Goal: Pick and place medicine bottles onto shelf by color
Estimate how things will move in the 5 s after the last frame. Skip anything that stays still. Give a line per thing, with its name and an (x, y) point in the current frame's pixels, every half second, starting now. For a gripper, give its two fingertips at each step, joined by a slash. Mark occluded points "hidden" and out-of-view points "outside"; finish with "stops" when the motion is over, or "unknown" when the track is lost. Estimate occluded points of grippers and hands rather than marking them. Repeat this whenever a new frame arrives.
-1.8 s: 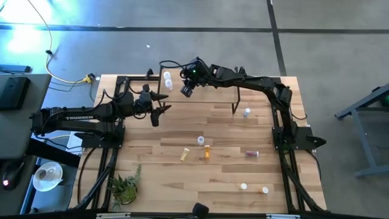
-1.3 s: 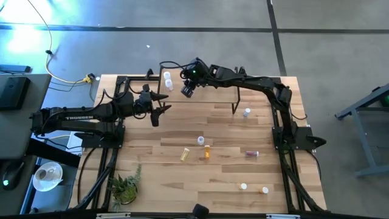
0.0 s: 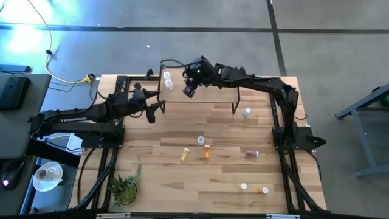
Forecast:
robot's left gripper: (161, 93)/(165, 101) (151, 87)/(157, 94) stops
robot's right gripper: (184, 81)/(187, 76) (174, 94)/(176, 89) (173, 91)/(175, 87) (173, 84)/(176, 80) (174, 81)/(177, 78) (173, 82)/(175, 78) (169, 75)/(171, 71) (173, 78)/(175, 74) (173, 80)/(175, 77) (172, 83)/(174, 79) (171, 84)/(173, 81)

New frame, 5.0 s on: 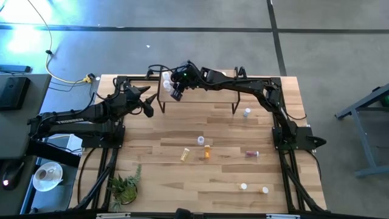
robot's right gripper: (171, 84)/(173, 81) (173, 84)/(175, 80) (179, 91)/(180, 87) (197, 99)/(198, 95) (208, 103)/(209, 98) (207, 103)/(208, 99) (224, 107)/(226, 103) (239, 107)/(243, 104) (252, 102)/(256, 101) (253, 106)/(259, 107) (248, 107)/(254, 109)

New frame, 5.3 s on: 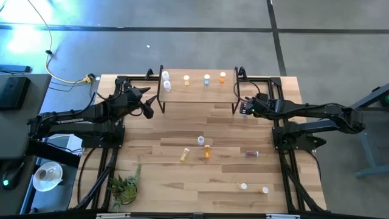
robot's right gripper: (246, 108)/(252, 109) (244, 110)/(250, 110) (244, 111)/(249, 111) (245, 111)/(248, 111) (248, 101)/(251, 101) (250, 75)/(254, 75) (232, 71)/(236, 70) (215, 78)/(218, 76) (206, 86)/(209, 85) stops

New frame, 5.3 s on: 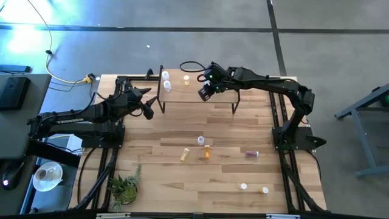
robot's left gripper: (152, 89)/(157, 96) (152, 89)/(157, 96) (152, 89)/(157, 96) (160, 99)/(163, 106) (169, 115)/(171, 123) (175, 127)/(177, 135) (177, 134)/(180, 142) (179, 143)/(183, 151) (181, 150)/(185, 158) stops
robot's right gripper: (205, 89)/(209, 86) (206, 86)/(211, 82) (212, 95)/(216, 91) (221, 111)/(224, 106) (225, 122)/(228, 117) (222, 121)/(226, 116) (227, 113)/(230, 107) (229, 118)/(232, 113) stops

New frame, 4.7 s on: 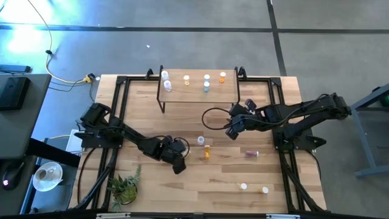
yellow medicine bottle: (185, 155) (184, 154) (184, 151) (180, 142) (176, 133) (175, 123) (176, 117) stops
robot's left gripper: (180, 151)/(184, 159) (181, 152)/(182, 157) (181, 154)/(182, 157) (178, 147)/(179, 150) (175, 133)/(176, 137) (176, 122)/(177, 126) (177, 117)/(177, 121) stops
robot's right gripper: (227, 119)/(230, 114) (227, 119)/(230, 114) (226, 119)/(229, 114) (225, 119)/(229, 114) (214, 121)/(216, 115) (204, 115)/(207, 109) (195, 112)/(197, 105) (189, 114)/(189, 105) (179, 115)/(180, 107) (179, 115)/(179, 107) (176, 116)/(176, 109)

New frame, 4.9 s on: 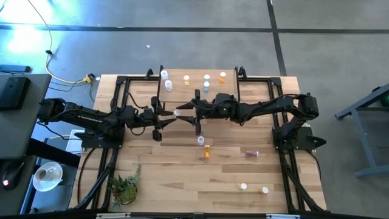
yellow medicine bottle: (175, 115) (175, 115) (176, 115) (176, 115) (176, 114) (178, 111) (181, 98) (183, 86) (184, 88) stops
robot's left gripper: (177, 114)/(177, 118) (176, 114)/(177, 118) (177, 114)/(177, 118) (177, 114)/(177, 118) (176, 113)/(177, 118) (175, 107)/(177, 117) (173, 104)/(177, 114) (166, 102)/(170, 112) (161, 102)/(165, 111) stops
robot's right gripper: (176, 116)/(176, 109) (173, 117)/(173, 109) (173, 117)/(173, 110) (173, 116)/(173, 111) (173, 116)/(174, 111) (174, 114)/(174, 109) (177, 98)/(178, 93) (180, 83)/(182, 79) (180, 86)/(182, 83) (183, 87)/(185, 84) (182, 87)/(185, 84)

